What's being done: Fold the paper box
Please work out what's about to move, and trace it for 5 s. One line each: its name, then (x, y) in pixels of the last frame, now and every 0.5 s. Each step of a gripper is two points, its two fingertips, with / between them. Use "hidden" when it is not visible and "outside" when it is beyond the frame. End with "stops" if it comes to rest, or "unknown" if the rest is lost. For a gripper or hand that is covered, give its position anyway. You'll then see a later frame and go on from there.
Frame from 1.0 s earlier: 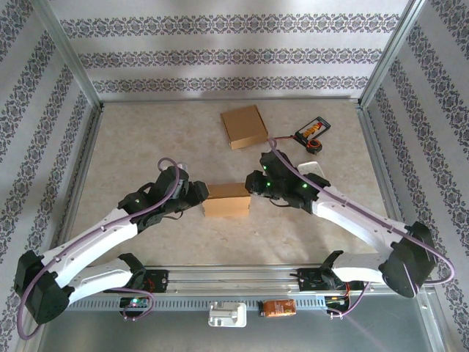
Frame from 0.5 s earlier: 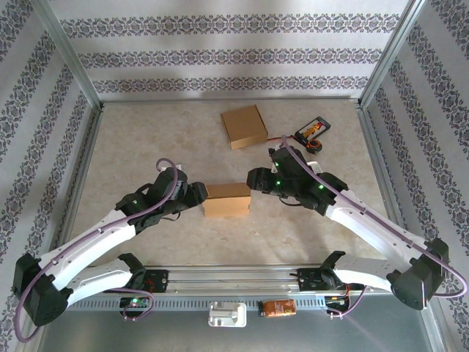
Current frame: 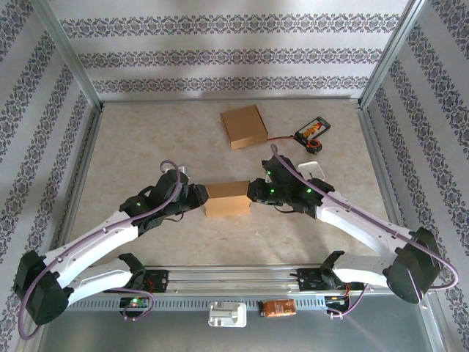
brown cardboard box: (227, 199) (228, 201) (229, 202) (235, 235) (237, 235) (220, 200) (203, 166) (193, 147) stops
robot's left gripper: (202, 195)/(207, 194) (198, 196)/(205, 193) (203, 204)/(208, 203) (197, 218)/(215, 217) (213, 234)/(220, 231) (188, 203)/(193, 200) (175, 147)/(180, 142) (172, 151)/(185, 141) (143, 140)/(166, 133) (130, 180)/(156, 176) (134, 177)/(158, 175)
robot's right gripper: (249, 192)/(251, 193) (249, 190)/(253, 191) (251, 204)/(254, 204) (262, 218)/(280, 222) (249, 233)/(258, 236) (221, 200)/(230, 203) (205, 144)/(213, 147) (197, 134)/(217, 139) (239, 119)/(266, 120) (309, 170)/(335, 177) (304, 169)/(328, 170)

